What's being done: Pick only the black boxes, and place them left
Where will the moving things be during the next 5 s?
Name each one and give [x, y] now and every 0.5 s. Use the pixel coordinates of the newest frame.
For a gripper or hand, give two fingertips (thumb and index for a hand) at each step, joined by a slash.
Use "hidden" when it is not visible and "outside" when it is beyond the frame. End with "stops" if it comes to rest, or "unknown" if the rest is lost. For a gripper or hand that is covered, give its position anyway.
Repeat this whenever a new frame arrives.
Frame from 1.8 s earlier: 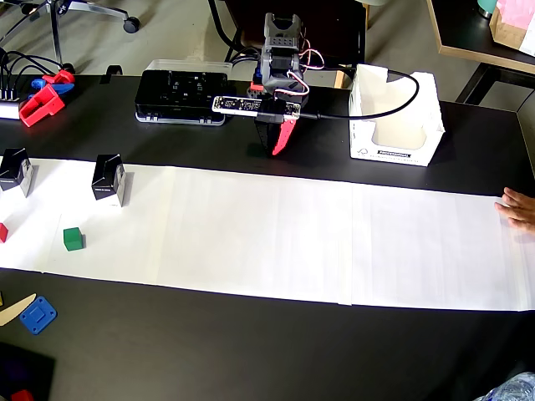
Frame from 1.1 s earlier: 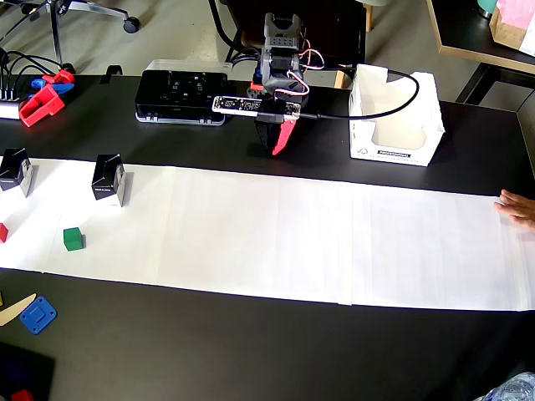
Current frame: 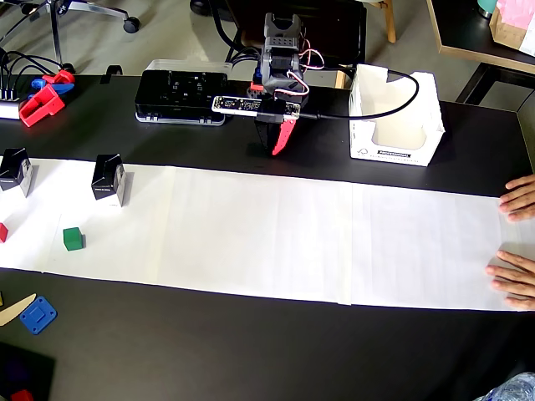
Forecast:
black and white box: [109, 180] [112, 180] [115, 181] [121, 181] [140, 182] [157, 183] [168, 184] [179, 185] [185, 190] [213, 186] [277, 163]
black and white box: [16, 173] [18, 173] [20, 174] [25, 174] [42, 175] [55, 175] [65, 176] [76, 177] [85, 178] [95, 179] [109, 181]
black and white box: hidden hidden hidden hidden hidden hidden [2, 220] [6, 220] [12, 222] [21, 224] [34, 226]
green cube: [73, 239] [76, 240] [79, 240] [85, 241] [105, 243] [121, 244] [132, 244] [144, 246] [154, 247] [166, 249] [183, 251]
red cube: [1, 232] [2, 233] [4, 233] [8, 234] [25, 236] [39, 238] [48, 238] [59, 239] [68, 241] [78, 243] [93, 244]
hand on the left: [533, 230]/[508, 218] [533, 235]/[503, 221] [533, 239]/[497, 225] [533, 243]/[495, 228] [533, 242]/[510, 229] [533, 242]/[520, 230] [533, 243]/[520, 232] [533, 244]/[515, 233] [533, 243]/[513, 231] [533, 242]/[515, 231] [533, 237]/[514, 224]
hand on the right: [533, 246]/[497, 254] [533, 247]/[500, 256] [533, 248]/[502, 259] [533, 250]/[506, 262] [533, 257]/[518, 267] [533, 261]/[524, 271] [533, 259]/[524, 270] [533, 257]/[528, 266] [533, 263]/[522, 275] [533, 256]/[522, 267] [533, 255]/[523, 266]
gripper: [270, 153]/[270, 153] [271, 153]/[271, 153] [271, 144]/[296, 147] [256, 125]/[307, 132] [227, 127]/[279, 137] [217, 138]/[273, 148] [183, 149]/[238, 160] [157, 163]/[210, 175] [167, 193]/[213, 201] [193, 198]/[210, 202] [299, 163]/[319, 162]

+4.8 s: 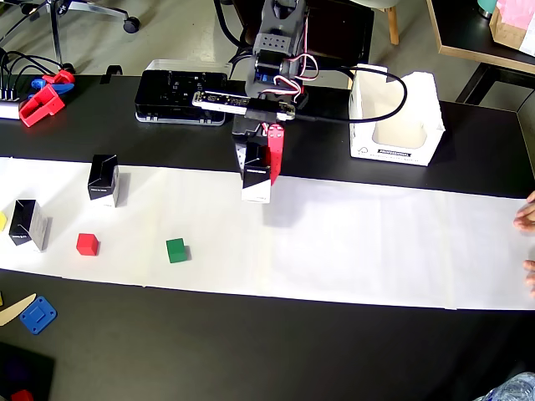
black and white box: [257, 172] [309, 150] [361, 129] [413, 107] stops
black and white box: [104, 180] [118, 182] [132, 183] [145, 184] [164, 186] [180, 188] [201, 190] [224, 190] [234, 192] [256, 183] [324, 140]
black and white box: [28, 226] [41, 227] [54, 228] [67, 230] [84, 233] [100, 234] [121, 237] [143, 238] [160, 240] [176, 242] [194, 244]
green cube: [176, 251] [192, 252] [208, 253] [223, 254] [243, 257] [260, 258] [283, 260] [306, 261] [325, 262] [341, 265] [359, 266]
red cube: [87, 244] [101, 245] [116, 247] [130, 248] [150, 252] [166, 253] [188, 255] [211, 256] [230, 258] [246, 260] [265, 262]
yellow cube: [1, 221] [11, 222] [21, 223] [32, 224] [48, 226] [62, 228] [81, 230] [101, 231] [118, 233] [132, 235] [149, 237]
hand on the left: [533, 237]/[515, 225] [530, 237]/[512, 224] [526, 236]/[509, 223] [522, 236]/[506, 222] [532, 244]/[513, 233] [526, 237]/[509, 227] [533, 246]/[517, 234] [533, 241]/[515, 230] [525, 234]/[509, 219] [528, 236]/[507, 224] [526, 238]/[503, 226]
hand on the right: [533, 254]/[523, 264] [533, 256]/[522, 269] [533, 259]/[520, 273] [533, 261]/[518, 278] [533, 259]/[524, 271] [533, 263]/[521, 278] [533, 262]/[530, 273] [533, 262]/[531, 272] [533, 258]/[526, 269] [533, 263]/[522, 277] [533, 267]/[523, 281]
gripper: [249, 186]/[267, 189] [371, 114]/[389, 107] [391, 83]/[408, 79] [396, 93]/[436, 88] [364, 98]/[413, 84] [290, 111]/[351, 110] [224, 117]/[284, 135] [207, 138]/[262, 156] [220, 178]/[276, 192] [234, 206]/[253, 209] [319, 142]/[339, 141]

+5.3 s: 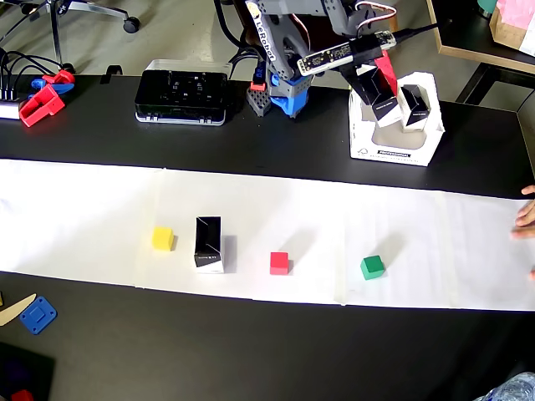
black and white box: [380, 97] [405, 82] [378, 123] stops
black and white box: [209, 245] [229, 246] [249, 248] [272, 251] [293, 252] [311, 253] [327, 252] [339, 253] [358, 222] [388, 144] [409, 85]
green cube: [373, 267] [390, 268] [409, 269] [428, 272] [446, 274] [462, 273] [477, 273] [492, 274] [507, 274] [522, 275] [533, 275]
red cube: [279, 263] [298, 265] [318, 267] [339, 269] [359, 271] [377, 271] [394, 270] [412, 272] [430, 273] [449, 274] [465, 275]
yellow cube: [163, 238] [181, 240] [201, 242] [222, 245] [242, 247] [260, 247] [278, 248] [298, 250] [317, 251] [338, 252] [356, 253]
hand on the left: [533, 246]/[511, 234] [523, 236]/[504, 224] [533, 246]/[514, 236] [530, 237]/[515, 228] [527, 236]/[512, 222] [530, 242]/[513, 228] [532, 244]/[515, 233] [527, 237]/[510, 225] [525, 234]/[508, 223] [530, 239]/[511, 227] [531, 240]/[511, 228]
hand on the right: [533, 265]/[531, 275] [533, 272]/[524, 286] [533, 265]/[532, 274] outside [533, 275]/[527, 287] [533, 273]/[527, 285] [533, 271]/[526, 283] [533, 273]/[525, 286] [533, 274]/[524, 287] outside outside
gripper: [372, 108]/[391, 102] [391, 88]/[408, 84] [388, 87]/[428, 69] [368, 97]/[413, 75] [289, 118]/[350, 119] [272, 169]/[333, 174] [270, 213]/[330, 217] [310, 243]/[369, 246] [340, 253]/[357, 253] [389, 153]/[406, 150] [391, 89]/[405, 84]

